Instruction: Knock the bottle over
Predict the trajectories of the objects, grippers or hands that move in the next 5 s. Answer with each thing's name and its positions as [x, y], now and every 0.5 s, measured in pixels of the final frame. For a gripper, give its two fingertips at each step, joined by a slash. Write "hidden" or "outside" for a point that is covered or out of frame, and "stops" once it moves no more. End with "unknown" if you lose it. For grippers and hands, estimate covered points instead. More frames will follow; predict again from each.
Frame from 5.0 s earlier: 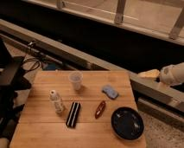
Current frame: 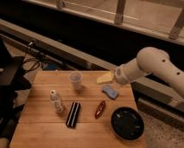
robot's right gripper: [97, 83]/[115, 86] [98, 83]/[116, 85] [92, 83]/[111, 85] [88, 82]/[107, 84] [87, 86]/[97, 87] [78, 96]/[79, 96] [73, 110]/[74, 110] [66, 102]/[67, 102] [60, 108]/[62, 108] [51, 111]/[52, 111] [50, 101]/[51, 101]

